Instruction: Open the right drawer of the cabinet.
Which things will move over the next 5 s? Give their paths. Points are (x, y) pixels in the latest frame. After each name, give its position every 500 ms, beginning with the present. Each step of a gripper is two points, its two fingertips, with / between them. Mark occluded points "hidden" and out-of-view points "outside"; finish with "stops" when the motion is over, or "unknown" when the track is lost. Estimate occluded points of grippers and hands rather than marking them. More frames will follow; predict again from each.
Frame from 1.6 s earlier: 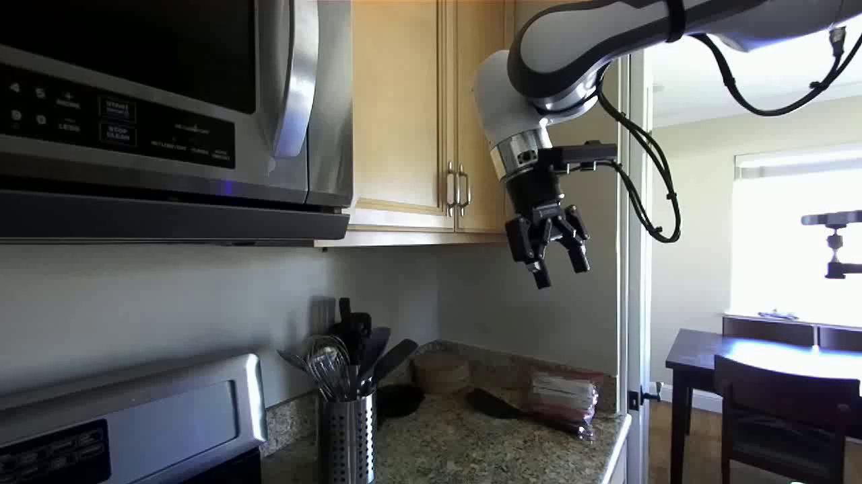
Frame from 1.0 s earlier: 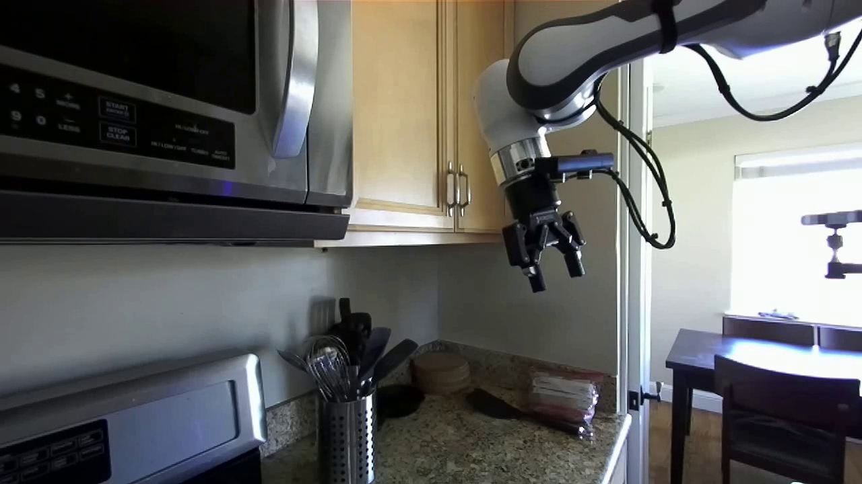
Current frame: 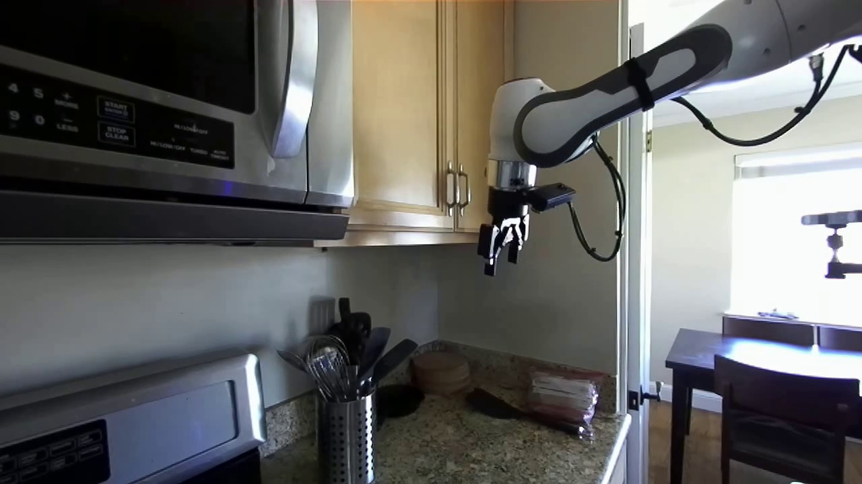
light wooden cabinet door: (482, 116) (482, 116) (482, 116) (482, 116) (482, 116) (482, 116) (482, 116) (482, 116) (484, 116) (489, 116) (500, 116)
gripper: (511, 263)/(490, 275) (510, 265)/(489, 277) (511, 242)/(488, 251) (509, 226)/(484, 231) (500, 214)/(473, 214) (486, 201)/(463, 198) (471, 200)/(462, 197) (467, 199)/(462, 198) (468, 199)/(463, 199) (482, 201)/(478, 200) (506, 200)/(501, 200)

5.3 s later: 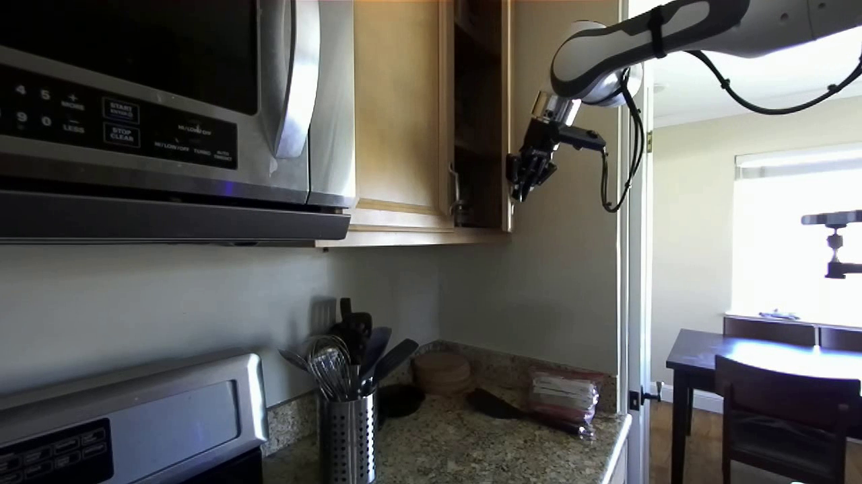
light wooden cabinet door: (508, 116) (520, 116) (532, 116) (548, 116) (564, 116) stops
gripper: (520, 200)/(514, 199) (538, 199)/(533, 198) (562, 199)/(556, 199) (599, 199)/(597, 199) (635, 200)/(622, 206) (632, 199)/(608, 216) (602, 218)/(578, 235) (578, 224)/(554, 238) (557, 219)/(530, 233) (559, 217)/(544, 225) (573, 214)/(573, 214)

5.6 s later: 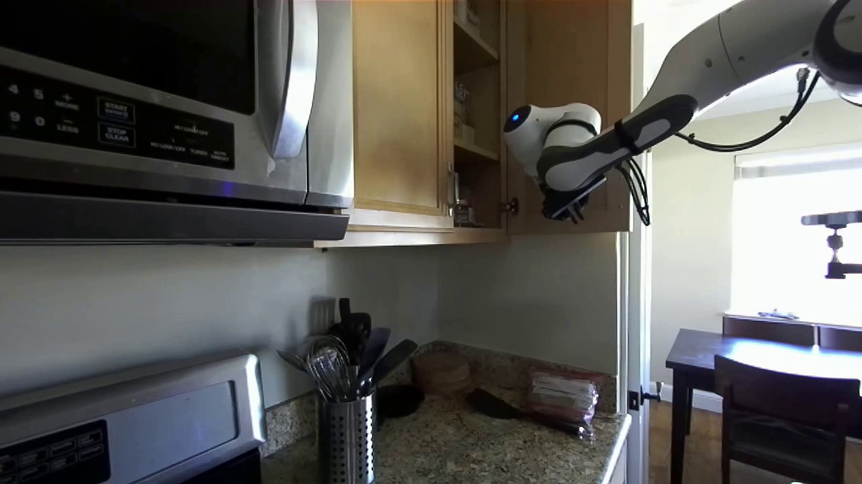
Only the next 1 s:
gripper: (578, 218)/(573, 221) (543, 227)/(523, 235) (528, 238)/(502, 243)

